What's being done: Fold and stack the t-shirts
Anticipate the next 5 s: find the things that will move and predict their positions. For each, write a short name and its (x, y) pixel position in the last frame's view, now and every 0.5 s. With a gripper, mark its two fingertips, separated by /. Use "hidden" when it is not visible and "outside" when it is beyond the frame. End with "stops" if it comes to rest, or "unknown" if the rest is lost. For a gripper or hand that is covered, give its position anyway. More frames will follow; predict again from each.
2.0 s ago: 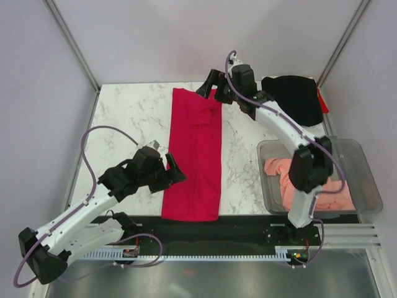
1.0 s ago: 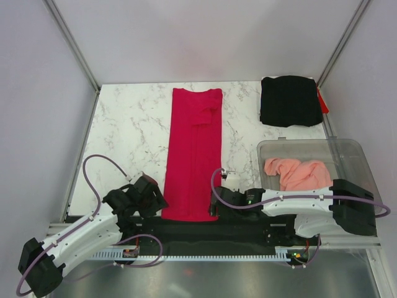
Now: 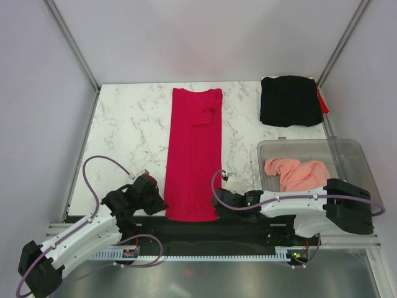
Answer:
crimson t-shirt: (194, 156) (195, 143) (195, 131) (196, 129) (196, 128) stops
robot's left gripper: (167, 206)/(167, 206) (174, 170)/(174, 170) (166, 135)/(166, 135) (171, 134)/(171, 134) (169, 131)/(173, 129) (151, 121)/(166, 111) (141, 141)/(158, 134) stops
robot's right gripper: (216, 212)/(216, 212) (212, 166)/(212, 166) (220, 138)/(220, 138) (219, 133)/(219, 133) (215, 130)/(224, 131) (200, 125)/(217, 125) (187, 148)/(203, 146) (187, 140)/(203, 139) (187, 141)/(203, 139) (187, 143)/(202, 141) (190, 124)/(205, 124)

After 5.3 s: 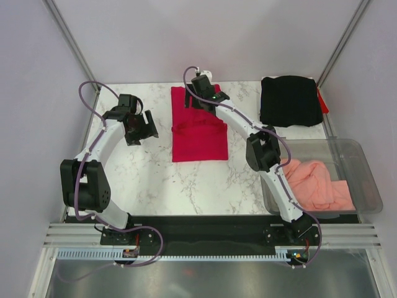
robot's left gripper: (141, 143)/(157, 136) (141, 143)/(157, 136) (142, 143)/(158, 137) (142, 143)/(158, 137) (152, 140)/(165, 136) (170, 131)/(183, 128) (174, 130)/(181, 129) (175, 129)/(178, 128) (175, 123)/(175, 123) (170, 117)/(173, 116) (157, 127)/(170, 121)
robot's right gripper: (187, 104)/(203, 104) (209, 122)/(225, 122) (207, 132)/(223, 132) (205, 127)/(220, 127) (221, 118)/(236, 117) (224, 123)/(234, 122) (222, 124)/(230, 123) (225, 124)/(225, 124) (223, 117)/(223, 117) (220, 109)/(227, 109) (219, 111)/(236, 112)

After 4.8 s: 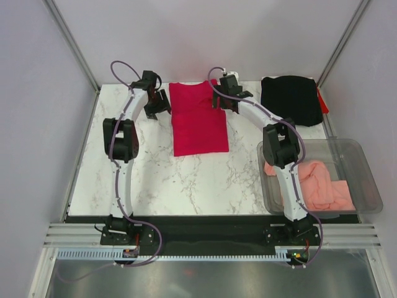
crimson t-shirt: (198, 119) (198, 119) (198, 119) (199, 120) (200, 135) (198, 154) (196, 150) (196, 147) (195, 142) (195, 142) (190, 142)
robot's left gripper: (158, 119)/(171, 114) (157, 144)/(170, 138) (169, 157)/(180, 152) (178, 155)/(178, 154) (182, 168)/(182, 168) (169, 187)/(169, 187) (167, 162)/(167, 162) (165, 136)/(165, 136) (163, 123)/(176, 115) (149, 139)/(165, 132) (138, 173)/(154, 168)
robot's right gripper: (216, 105)/(233, 105) (222, 140)/(235, 143) (223, 146)/(231, 148) (225, 149)/(226, 149) (229, 166)/(229, 166) (229, 185)/(229, 185) (228, 156)/(228, 156) (223, 136)/(223, 136) (211, 121)/(229, 125) (215, 144)/(231, 148) (199, 164)/(211, 165)

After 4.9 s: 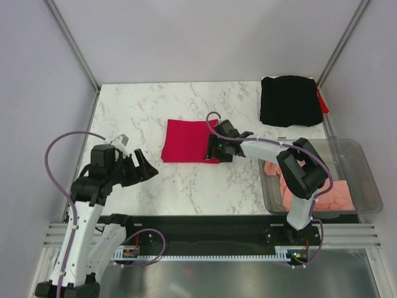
crimson t-shirt: (192, 142) (186, 145) (185, 145) (185, 145) (190, 141) (227, 119) (259, 108) (272, 102) (279, 95) (286, 90) (288, 93)
robot's right gripper: (205, 159)/(218, 161) (188, 166)/(206, 166) (212, 146)/(228, 152) (207, 139)/(220, 144) (219, 134)/(219, 134) (241, 103)/(241, 103) (270, 90)/(270, 90) (285, 82)/(285, 82) (294, 75)/(294, 75) (309, 68)/(309, 68) (306, 77)/(327, 79)

